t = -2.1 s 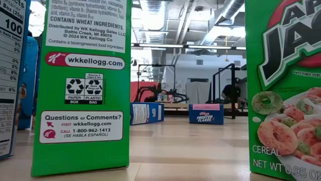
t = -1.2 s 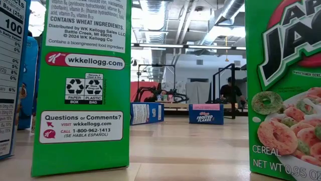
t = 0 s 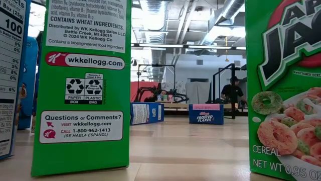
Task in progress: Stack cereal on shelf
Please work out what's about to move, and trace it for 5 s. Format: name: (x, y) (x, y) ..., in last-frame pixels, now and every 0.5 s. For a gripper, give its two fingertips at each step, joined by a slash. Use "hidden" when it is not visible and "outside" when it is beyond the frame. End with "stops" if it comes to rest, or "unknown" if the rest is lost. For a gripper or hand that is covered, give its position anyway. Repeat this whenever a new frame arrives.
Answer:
robot's left gripper: (59, 88)/(69, 75) (59, 89)/(69, 76) (69, 78)/(75, 62) (87, 13)/outside outside outside outside outside outside outside outside
robot's right gripper: (240, 70)/(243, 81) (240, 69)/(243, 82) (241, 65)/(243, 81) (248, 29)/(244, 49) (239, 52)/(239, 53) (227, 90)/(227, 90) (228, 12)/(228, 14) outside outside outside outside/(275, 7)

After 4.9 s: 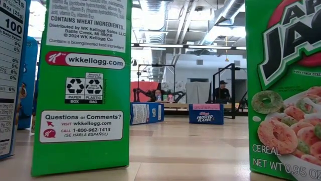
green Apple Jacks cereal box: (286, 87) (286, 87) (286, 87) (287, 84) (285, 84) (288, 61) (206, 54) (170, 61) (149, 67) (146, 63) (151, 66)
robot's left gripper: outside outside outside outside outside outside outside outside outside outside (90, 0)/outside
robot's right gripper: outside/(278, 2) outside/(271, 5) outside/(287, 30) (299, 7)/(289, 42) (286, 21)/(283, 48) outside/(270, 24) (186, 31)/(188, 39) (164, 56)/(166, 58) (141, 55)/(143, 56) (144, 53)/(145, 52) (149, 59)/(149, 58)

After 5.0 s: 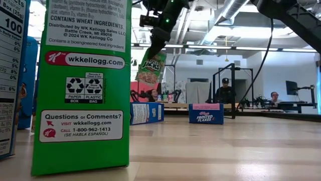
green Apple Jacks cereal box: (151, 66) (146, 77) (150, 80) (154, 82) (149, 83) stops
robot's left gripper: (90, 0)/outside (90, 2)/outside (90, 2)/outside (90, 2)/outside (90, 2)/outside (89, 3)/outside (89, 4)/outside (89, 3)/outside (88, 1)/outside (85, 1)/outside (82, 7)/outside
robot's right gripper: (149, 59)/(149, 58) (145, 67)/(145, 66) (150, 73)/(150, 72) (151, 73)/(151, 73) (151, 73)/(150, 73) (148, 72)/(148, 71) (149, 71)/(149, 70) (153, 37)/(153, 41) outside outside/(161, 3) outside/(166, 10)

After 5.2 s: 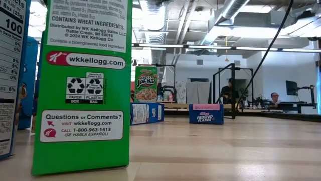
robot's left gripper: (82, 7)/outside (81, 8)/outside (81, 8)/outside (81, 8)/outside (81, 5)/outside outside outside outside outside (141, 4)/outside (139, 12)/outside
robot's right gripper: outside/(165, 10) outside/(154, 28) outside/(144, 29) outside/(144, 30) outside/(132, 28) outside outside outside outside outside outside

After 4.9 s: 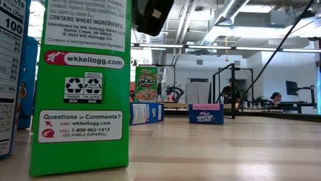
green Apple Jacks cereal box: (83, 85) (83, 85) (83, 85) (94, 81) (143, 59) (182, 63) (219, 105) stops
robot's left gripper: (139, 12)/outside (137, 25)/outside (133, 53)/(65, 31) (128, 53)/(75, 33) (156, 45)/(127, 29) (179, 25)/(165, 9) (181, 14)/(176, 4) (194, 65)/(187, 55) (200, 80)/(197, 72) (199, 89)/(194, 85) (192, 107)/(188, 106)

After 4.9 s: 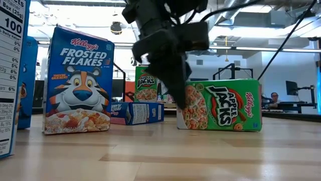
green Apple Jacks cereal box: (219, 105) (218, 104) (210, 56) (173, 1) hidden hidden hidden hidden hidden hidden (144, 2)
robot's left gripper: (192, 108)/(187, 107) (192, 106)/(189, 104) (191, 59)/(192, 52) outside outside outside outside outside outside outside (117, 2)/outside

